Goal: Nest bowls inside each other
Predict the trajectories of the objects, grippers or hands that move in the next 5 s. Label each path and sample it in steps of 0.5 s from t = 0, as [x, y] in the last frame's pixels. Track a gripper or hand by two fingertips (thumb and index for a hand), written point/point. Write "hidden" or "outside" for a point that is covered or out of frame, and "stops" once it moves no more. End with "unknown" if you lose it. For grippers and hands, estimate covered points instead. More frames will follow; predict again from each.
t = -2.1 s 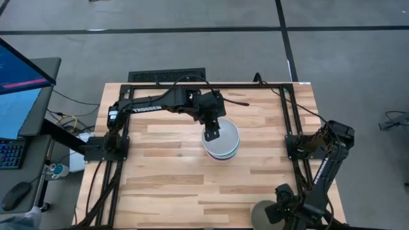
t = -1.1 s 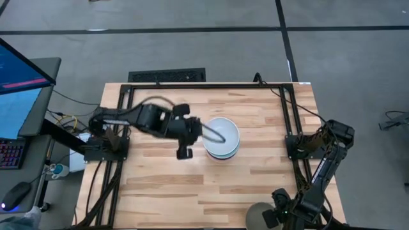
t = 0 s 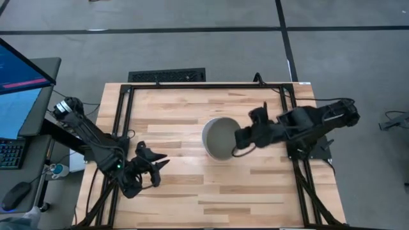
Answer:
robot's left gripper: [168, 156]/[170, 160] [169, 155]/[171, 158] [171, 155]/[173, 159] [177, 150]/[179, 154] [181, 152]/[183, 156] [181, 150]/[183, 155] [183, 149]/[185, 154] [184, 150]/[186, 154] [189, 146]/[191, 150] stops
robot's right gripper: [239, 135]/[240, 134] [238, 133]/[239, 133] [235, 136]/[236, 135] [236, 135]/[238, 134] [239, 130]/[241, 129] [237, 134]/[239, 133] [237, 135]/[239, 134] [237, 130]/[244, 127] [248, 127]/[250, 127] [241, 128]/[241, 128] [238, 133]/[238, 133]

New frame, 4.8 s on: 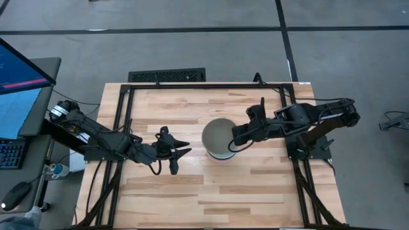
robot's left gripper: [190, 144]/[192, 148] [190, 144]/[192, 148] [190, 144]/[191, 148] [190, 143]/[192, 148] [197, 140]/[198, 144] [201, 143]/[201, 148] [203, 136]/[203, 141] [203, 138]/[203, 142] [181, 130]/[179, 135] [105, 122]/[100, 128] [125, 131]/[122, 137]
robot's right gripper: [237, 132]/[237, 132] [239, 135]/[239, 135] [234, 139]/[234, 139] [256, 129]/[256, 129] [254, 132]/[255, 132] [246, 133]/[247, 132] [245, 135]/[246, 135] [246, 135]/[246, 135] [263, 109]/[264, 109] [291, 121]/[291, 121] [302, 140]/[302, 139]

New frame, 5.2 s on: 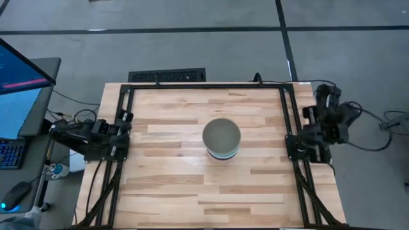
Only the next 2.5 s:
human hand: outside outside outside [1, 200]/[8, 197] [4, 195]/[17, 187] [4, 195]/[17, 188]
robot's left gripper: [132, 129]/[130, 135] [155, 121]/[156, 128] [157, 119]/[159, 125] stops
robot's right gripper: [298, 136]/[298, 135] [271, 131]/[271, 131] [259, 129]/[260, 128] stops

